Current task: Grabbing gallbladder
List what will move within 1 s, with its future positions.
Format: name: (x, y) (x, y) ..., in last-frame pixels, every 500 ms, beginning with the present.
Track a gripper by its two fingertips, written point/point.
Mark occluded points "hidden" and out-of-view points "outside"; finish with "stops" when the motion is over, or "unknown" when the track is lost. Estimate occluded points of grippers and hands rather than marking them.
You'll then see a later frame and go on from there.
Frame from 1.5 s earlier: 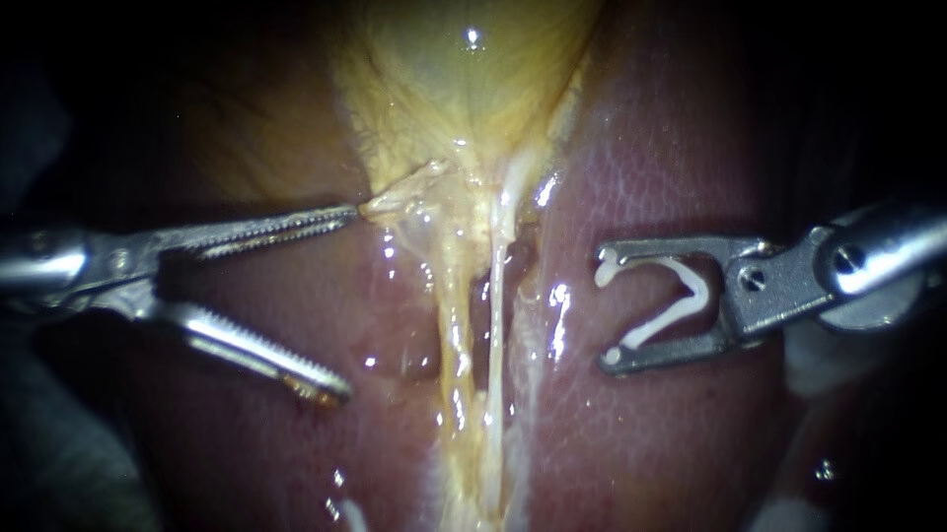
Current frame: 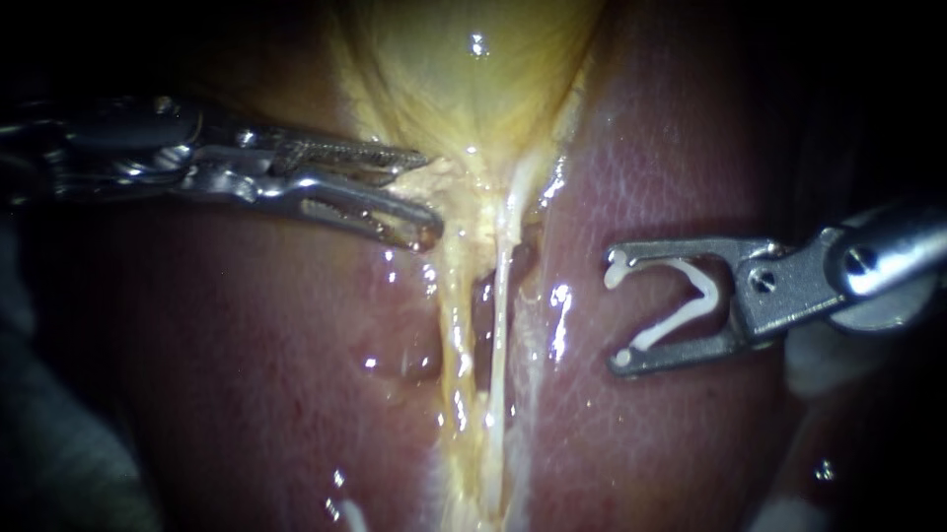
left gripper: (426, 158)/(438, 236) (430, 175)/(431, 204) (400, 135)/(396, 158)

